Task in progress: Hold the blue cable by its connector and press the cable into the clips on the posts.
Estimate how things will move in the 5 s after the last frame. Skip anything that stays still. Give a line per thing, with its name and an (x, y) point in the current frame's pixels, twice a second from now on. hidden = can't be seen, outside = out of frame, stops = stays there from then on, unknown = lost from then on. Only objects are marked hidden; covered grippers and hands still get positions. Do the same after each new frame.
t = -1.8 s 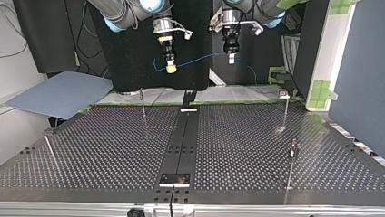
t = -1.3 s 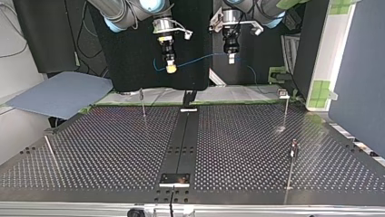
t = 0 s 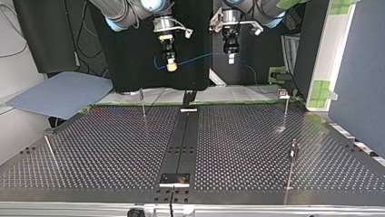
blue cable: (217, 55) (218, 52) (215, 44) (215, 44) (215, 47) (217, 57) (218, 67) (220, 78) (244, 83) (256, 97) (269, 111)
robot's left gripper: (231, 62) (231, 63) (232, 55) (232, 54) (233, 58) (240, 71) (246, 83) (259, 92) (287, 115) (300, 122) (310, 135)
robot's right gripper: (173, 67) (174, 59) (168, 52) (168, 51) (170, 64) (174, 82) (171, 101) (170, 112) (186, 118) (194, 128) (201, 138)

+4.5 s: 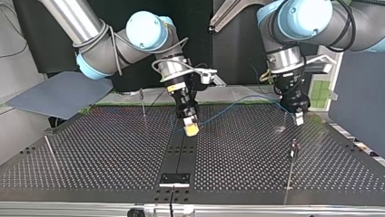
blue cable: (256, 97) (269, 111) (283, 134) (296, 141) (293, 138) (294, 131) (289, 129) (285, 131) (280, 137) (278, 142) (276, 147)
robot's left gripper: (300, 122) (310, 135) (331, 152) (354, 155) (352, 159) (350, 156) (337, 153) (333, 155) (332, 162) (327, 172) (332, 184)
robot's right gripper: (194, 128) (201, 138) (199, 140) (197, 141) (190, 143) (202, 139) (198, 140) (193, 140) (177, 148) (168, 154) (161, 156)

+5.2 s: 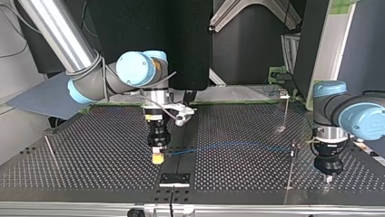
blue cable: (276, 149) (275, 147) (273, 145) (271, 148) (265, 142) (264, 142) (265, 142) stops
robot's left gripper: (330, 181) (331, 172) (322, 162) (315, 152) (311, 145) (311, 139) (302, 130) (311, 138) (308, 139) (307, 138) (304, 138)
robot's right gripper: (161, 156) (164, 155) (165, 154) (166, 154) (167, 153) (168, 152) (170, 151) (171, 151) (172, 150) stops

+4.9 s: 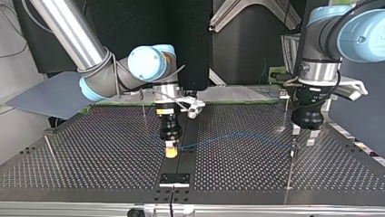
blue cable: (266, 139) (266, 139) (266, 140) (266, 140) (266, 140) (266, 141) (266, 142) (266, 143) (266, 140) (256, 131) (249, 123)
robot's left gripper: (304, 138) (297, 138) (289, 136) (284, 143) (278, 147) (272, 156) (269, 158) (269, 157) (262, 148) (243, 129) (234, 119)
robot's right gripper: (174, 150) (174, 150) (172, 150) (171, 151) (173, 150) (174, 148) (175, 147) (175, 147) (173, 139) (169, 122) (168, 108)

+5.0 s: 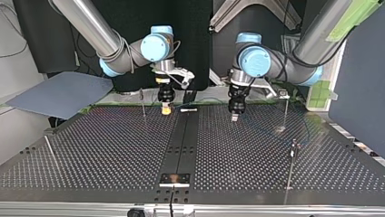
blue cable: (249, 123) (245, 117) (242, 111) (239, 107) (235, 103) (231, 102) (228, 105) (227, 105) (224, 105) (221, 107) (218, 110)
robot's left gripper: (234, 119) (228, 108) (216, 99) (210, 92) (203, 84) (196, 82) (186, 82) (175, 78) (172, 79) (168, 79) (160, 82)
robot's right gripper: (168, 108) (160, 96) (152, 83) (143, 66) (134, 64) (126, 69) (123, 74) (119, 73) (117, 73) (109, 79) (101, 82)

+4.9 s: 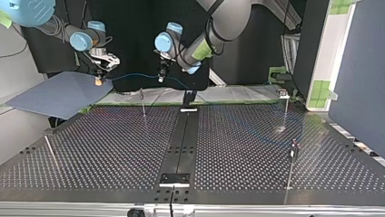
blue cable: (218, 109) (217, 111) (217, 112) (217, 113) (218, 114) (218, 116) (218, 118) (218, 119) (216, 120) (215, 122) (215, 124)
robot's left gripper: (161, 81) (157, 84) (157, 89) (160, 91) (161, 95) (162, 99) (161, 99) (161, 104) (163, 109) (167, 109) (164, 111)
robot's right gripper: (101, 81) (99, 85) (99, 87) (103, 88) (104, 92) (103, 94) (108, 95) (106, 102) (102, 107) (101, 110) (103, 111)

